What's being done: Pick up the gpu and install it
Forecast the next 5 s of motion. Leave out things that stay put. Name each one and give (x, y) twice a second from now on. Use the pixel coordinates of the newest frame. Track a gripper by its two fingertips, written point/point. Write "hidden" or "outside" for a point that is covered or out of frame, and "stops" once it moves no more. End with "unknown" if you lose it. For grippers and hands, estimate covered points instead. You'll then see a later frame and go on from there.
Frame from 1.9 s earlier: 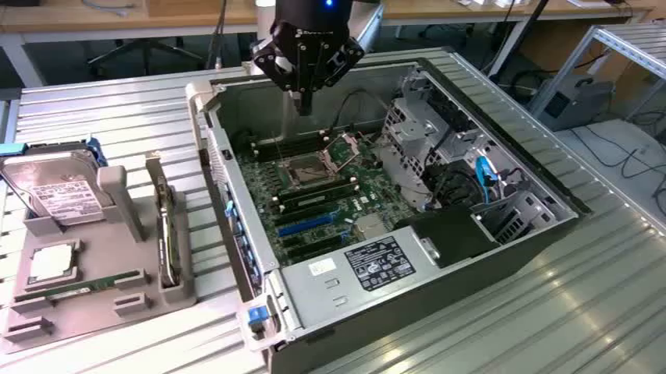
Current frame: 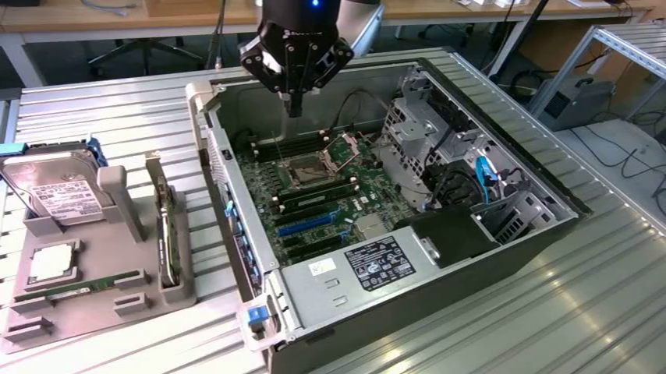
gripper: (294, 112)/(293, 112) (292, 112)/(292, 112) (290, 112)/(290, 112) (289, 113)/(288, 113) (287, 113)/(286, 113) (285, 113)/(285, 113) (283, 114)/(283, 114) (281, 114)/(281, 114) (279, 114)/(278, 114) stops

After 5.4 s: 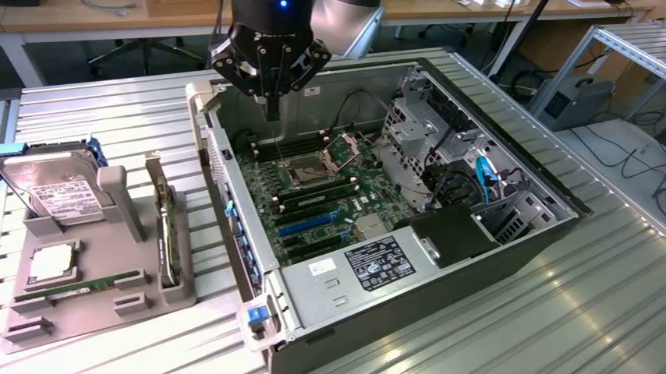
gripper: (272, 116)/(271, 116) (269, 116)/(269, 116) (267, 116)/(267, 116) (265, 117)/(265, 117) (263, 117)/(262, 117) (261, 117)/(260, 118) (259, 118)/(258, 118) (257, 118)/(256, 118) (255, 118)/(255, 118) stops

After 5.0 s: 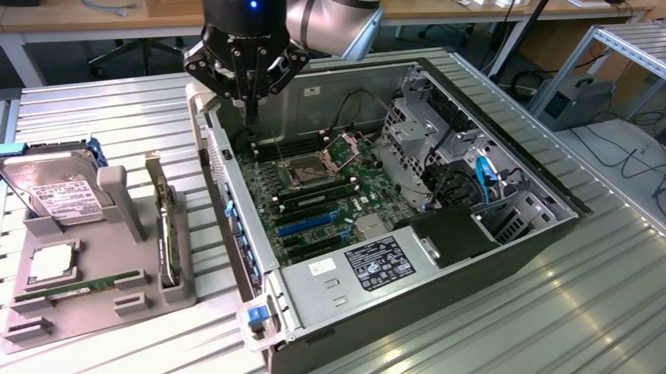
gripper: (251, 119)/(251, 119) (249, 119)/(249, 119) (247, 120)/(247, 120) (246, 120)/(245, 120) (244, 120)/(243, 120) (242, 121)/(242, 121) (240, 121)/(240, 121) (238, 121)/(238, 121) (236, 122)/(236, 122) stops

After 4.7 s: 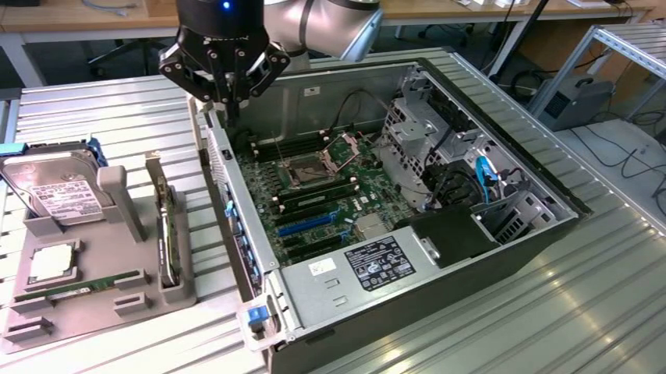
gripper: (233, 122)/(233, 122) (231, 122)/(231, 123) (230, 123)/(229, 123) (228, 123)/(227, 123) (226, 123)/(226, 124) (224, 124)/(224, 124) (222, 124)/(221, 124) (220, 124)/(220, 125) (218, 125)/(218, 125) stops

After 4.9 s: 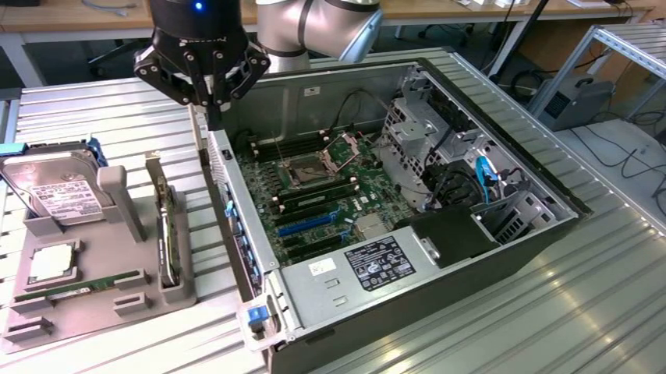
gripper: (215, 125)/(215, 125) (213, 126)/(213, 126) (211, 126)/(210, 126) (208, 127)/(208, 127) (206, 127)/(206, 127) (205, 127)/(204, 127) (203, 127)/(203, 127) (201, 128)/(201, 128) (199, 128)/(199, 128) stops

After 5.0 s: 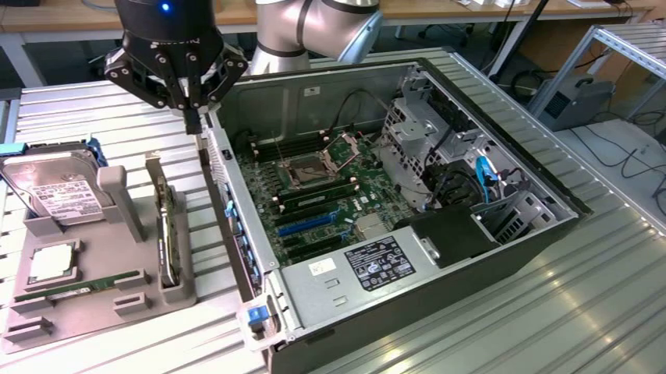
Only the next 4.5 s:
gripper: (195, 129)/(194, 129) (193, 129)/(192, 129) (191, 129)/(191, 130) (190, 130)/(189, 130) (188, 130)/(187, 130) (186, 130)/(185, 130) (184, 131)/(184, 131) (182, 131)/(182, 131) stops

